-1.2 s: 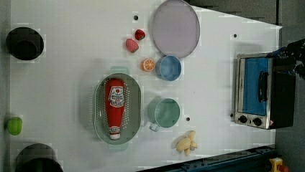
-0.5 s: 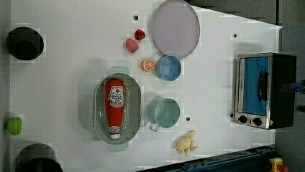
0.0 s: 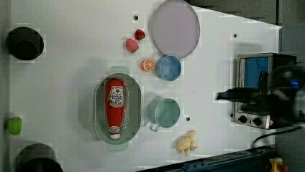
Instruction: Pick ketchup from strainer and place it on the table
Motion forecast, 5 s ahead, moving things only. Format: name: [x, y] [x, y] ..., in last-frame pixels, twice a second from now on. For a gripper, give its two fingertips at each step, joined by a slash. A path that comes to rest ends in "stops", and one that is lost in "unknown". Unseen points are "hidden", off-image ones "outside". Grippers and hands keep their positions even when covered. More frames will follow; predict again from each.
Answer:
red plush ketchup bottle: [115, 107] [115, 107] [115, 107] [115, 107] [115, 107] [114, 105] [120, 102] [137, 99] [176, 88] [219, 71] [251, 73]
black robot gripper: [216, 96]/[230, 96] [160, 115]/[174, 117] [126, 119]/[141, 123] [117, 117]/[132, 119] [109, 115]/[123, 116] [107, 109]/[119, 110] [113, 105]/[124, 106] [129, 102]/[139, 105] [167, 90]/[178, 92] [212, 70]/[222, 70] [248, 70]/[256, 70]

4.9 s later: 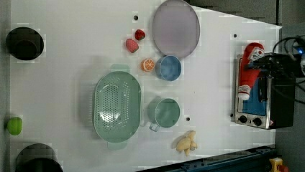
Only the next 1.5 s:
red plush ketchup bottle: [250, 69] [240, 81] [218, 87] [199, 92]
black robot gripper: [246, 67]/[254, 66] [237, 79]/[244, 78] [215, 86]/[223, 85] [198, 89]/[206, 88]

